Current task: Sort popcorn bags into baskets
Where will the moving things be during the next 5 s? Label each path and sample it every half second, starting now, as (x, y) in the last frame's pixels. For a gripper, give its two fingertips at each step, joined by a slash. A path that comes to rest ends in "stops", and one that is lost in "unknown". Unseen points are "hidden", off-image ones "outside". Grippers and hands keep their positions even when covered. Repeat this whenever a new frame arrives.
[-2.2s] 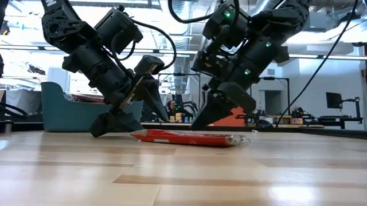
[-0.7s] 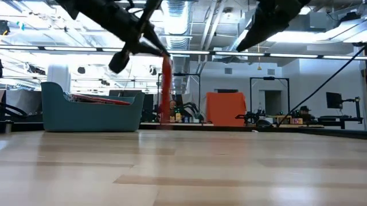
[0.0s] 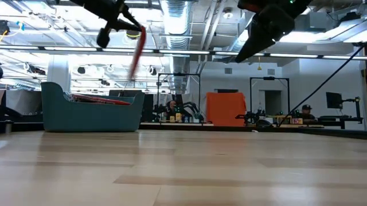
red popcorn bag: (138, 53) (132, 73) (126, 83) (113, 88) (104, 94) (103, 98) stops
robot's left gripper: (145, 30)/(145, 30) (131, 48)/(131, 48) (120, 61)/(120, 61) (95, 72)/(95, 72) (78, 77)/(81, 76) (87, 57)/(97, 51) (103, 19)/(106, 7) (111, 37)/(113, 25) (91, 6)/outside (92, 35)/(90, 20) (90, 51)/(90, 37)
robot's right gripper: (237, 62)/(237, 62) (236, 65)/(236, 65) (236, 66)/(236, 66) (236, 66)/(236, 66) (230, 66)/(230, 66) (228, 27)/(228, 28) (254, 17)/(254, 20) (266, 32)/(266, 35) (270, 34)/(269, 37) (276, 59)/(275, 62) (277, 74)/(278, 77)

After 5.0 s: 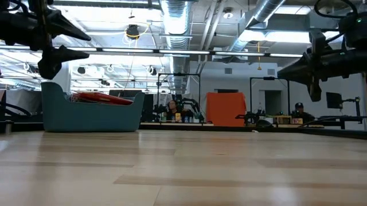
robot's left gripper: (90, 53)/(90, 38) (84, 12)/outside (82, 18)/outside (85, 25)/(72, 9) (84, 47)/(73, 33) stops
robot's right gripper: (277, 74)/(278, 78) (287, 46)/(284, 51) (281, 53)/(280, 56) (280, 66)/(279, 69) (281, 71)/(280, 73) stops

